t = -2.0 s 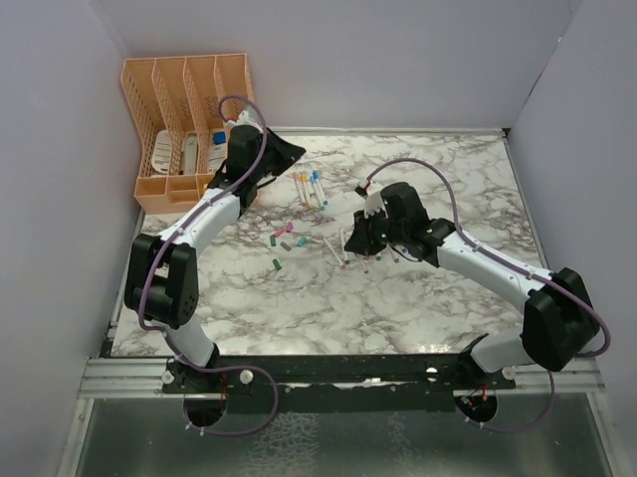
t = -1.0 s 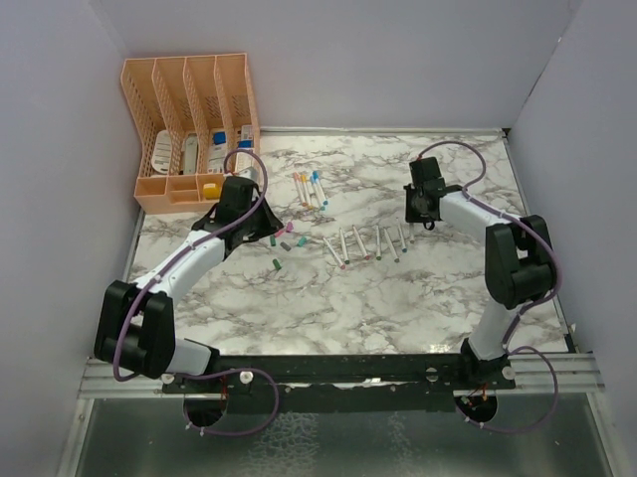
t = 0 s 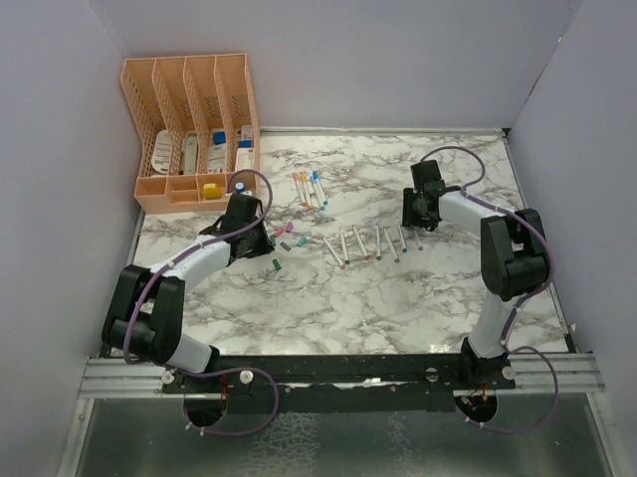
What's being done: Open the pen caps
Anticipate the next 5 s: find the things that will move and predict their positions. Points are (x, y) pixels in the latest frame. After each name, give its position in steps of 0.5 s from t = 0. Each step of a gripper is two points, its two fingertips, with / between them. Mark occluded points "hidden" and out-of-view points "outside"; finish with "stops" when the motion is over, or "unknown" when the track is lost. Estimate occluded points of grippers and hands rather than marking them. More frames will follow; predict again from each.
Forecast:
white pen with blue tip: (320, 190) (320, 190) (320, 190) (320, 190) (320, 190) (320, 190) (321, 189) (327, 187) (337, 187) (346, 192) (332, 211)
blue pen cap: (315, 174) (315, 174) (315, 174) (315, 174) hidden hidden hidden (316, 174) (328, 171) (336, 174) (320, 193)
robot's left gripper: (269, 248)/(271, 248) (266, 255)/(268, 254) (263, 252)/(271, 250) (255, 242)/(272, 237) (247, 225)/(266, 219) (245, 227)/(264, 221) (243, 227)/(262, 221) (243, 227)/(261, 220) (248, 224)/(266, 216) (275, 201)/(289, 192) (308, 189)/(321, 181)
robot's right gripper: (407, 224)/(421, 225) (386, 176)/(408, 175) (335, 173)/(355, 168) (321, 180)/(339, 174) (316, 190)/(334, 183) (317, 189)/(335, 182) (318, 191)/(336, 185) (325, 190)/(333, 187) (340, 200)/(341, 199) (348, 191)/(349, 191) (334, 212)/(335, 212)

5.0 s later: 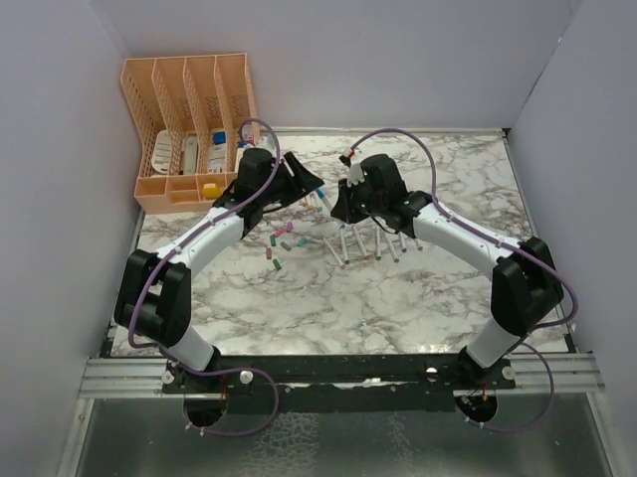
white pen with blue tip: (331, 212) (328, 212) (327, 213) (327, 215) (329, 217) (344, 232) (363, 255) (365, 262) (367, 269) (359, 247) (344, 203)
blue pen cap: (320, 194) (316, 195) (316, 196) hidden hidden hidden hidden hidden (294, 254) stops
robot's left gripper: (308, 189)/(321, 181) (313, 191)/(323, 185) (318, 188)/(321, 186) (320, 189)/(323, 188) (327, 190)/(330, 189) (325, 189)/(328, 188) (290, 173)/(292, 171) (299, 227)/(303, 226) (294, 247)/(298, 246) (293, 253)/(297, 253) (288, 258)/(299, 256)
robot's right gripper: (334, 212)/(335, 212) (328, 214)/(330, 213) (328, 214)/(329, 213) (319, 219)/(335, 210) (321, 213)/(323, 212) (327, 221)/(330, 220) (346, 246)/(349, 245) (354, 257)/(357, 256) (356, 260)/(359, 259) (356, 260)/(359, 258) (331, 189)/(334, 188)

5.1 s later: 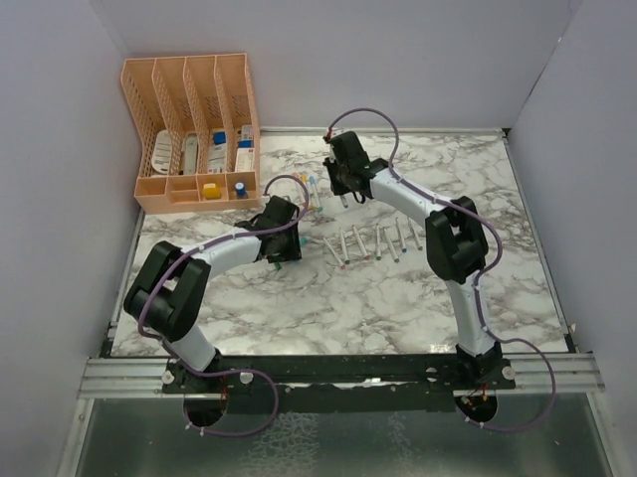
white pen with light blue tip: (317, 195) (317, 195) (317, 195) (317, 195) (317, 195) (317, 195) (317, 195) (317, 195) (317, 194) (324, 201) (330, 208)
light blue pen cap: (312, 179) (312, 179) (312, 179) (312, 179) hidden hidden hidden hidden (309, 179) (313, 185) (318, 191)
robot's left gripper: (287, 258)/(300, 257) (282, 239)/(307, 235) (280, 232)/(308, 227) (275, 229)/(304, 223) (259, 228)/(290, 218) (250, 227)/(281, 216) (248, 229)/(278, 218) (246, 229)/(276, 218) (245, 229)/(275, 217) (253, 222)/(281, 210) (284, 203)/(305, 187)
robot's right gripper: (334, 188)/(336, 187) (339, 194)/(341, 193) (335, 199)/(343, 196) (329, 194)/(347, 188) (318, 174)/(332, 169) (309, 192)/(322, 187) (310, 193)/(321, 188) (311, 199)/(322, 194) (316, 198)/(318, 197) (327, 196)/(329, 195) (331, 204)/(333, 203)

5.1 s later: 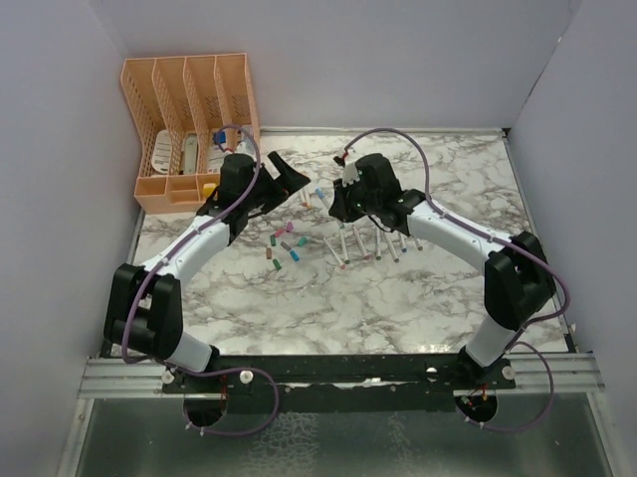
white pen with light blue tip: (331, 210) (327, 214) (327, 213) (326, 213) (329, 216) (331, 217) (348, 227) (361, 197) (361, 200) (361, 202) (361, 205)
robot's left gripper: (288, 196)/(309, 180) (310, 196)/(328, 183) (315, 192)/(324, 185) (321, 187)/(323, 185) (327, 193)/(329, 192) (326, 193)/(328, 191) (297, 149)/(299, 147) (287, 214)/(290, 213) (271, 245)/(274, 244) (267, 258)/(270, 257) (264, 268)/(267, 267)
robot's right gripper: (330, 212)/(332, 211) (326, 213)/(328, 212) (325, 211)/(327, 209) (325, 212)/(328, 210) (316, 214)/(331, 205) (322, 211)/(324, 210) (342, 236)/(344, 235) (355, 186)/(357, 185) (355, 185)/(357, 184) (355, 194)/(357, 194) (350, 199)/(360, 196)

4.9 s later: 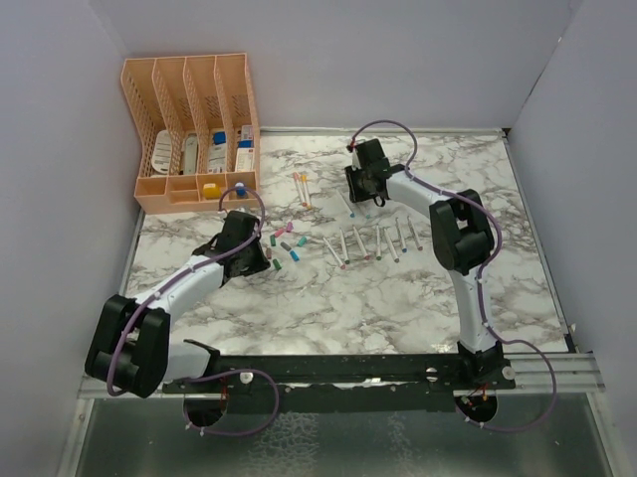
white pen with yellow tip: (307, 193) (307, 193) (307, 193) (307, 193) (307, 193) (308, 193) (311, 192) (314, 196) (319, 185) (320, 193) (320, 197)
white pen with peach cap: (300, 189) (300, 189) (300, 189) (300, 189) (300, 189) (292, 190) (279, 193) (273, 195) stops
robot's left gripper: (264, 265)/(268, 264) (263, 273)/(267, 271) (258, 272)/(272, 268) (244, 245)/(275, 235) (241, 248)/(273, 238) (239, 248)/(271, 238) (237, 248)/(269, 237) (235, 243)/(267, 232) (252, 226)/(279, 211) (277, 182)/(298, 166) (300, 188)/(318, 175)
robot's right gripper: (351, 198)/(359, 196) (343, 187)/(360, 182) (322, 173)/(340, 167) (305, 188)/(321, 180) (305, 191)/(321, 184) (302, 193)/(318, 186) (305, 196)/(317, 190) (310, 194)/(311, 194) (314, 180)/(316, 180) (321, 194)/(322, 193) (316, 199)/(317, 198)

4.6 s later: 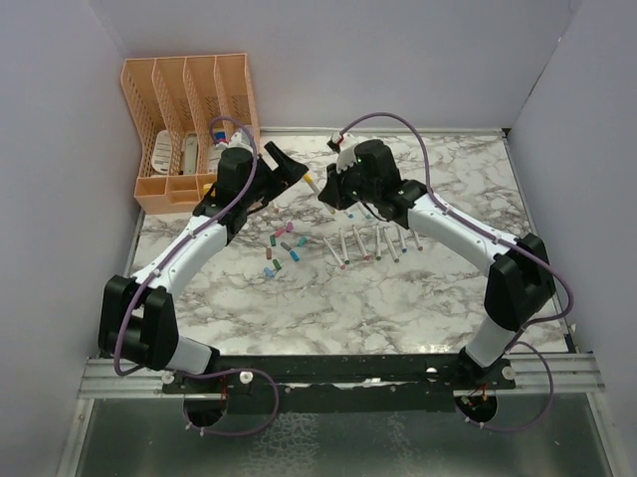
white pen with yellow tip: (320, 197) (320, 197) (320, 198) (320, 200) (319, 201) (319, 202) (330, 214) (356, 233) (373, 188) (375, 195) (374, 200)
robot's left gripper: (285, 183)/(306, 168) (303, 185)/(317, 175) (306, 181)/(314, 176) (308, 180)/(312, 177) (310, 178)/(311, 177) (312, 178)/(314, 177) (312, 180)/(313, 179) (290, 151)/(292, 149) (273, 224)/(275, 223) (272, 254)/(274, 253) (284, 263)/(286, 262)
robot's right gripper: (320, 197)/(321, 196) (315, 200)/(316, 199) (316, 198)/(317, 197) (317, 201)/(319, 200) (309, 209)/(328, 195) (308, 201)/(316, 196) (312, 202)/(314, 201) (341, 225)/(343, 224) (365, 176)/(368, 175) (372, 187)/(374, 186) (372, 195)/(374, 195)

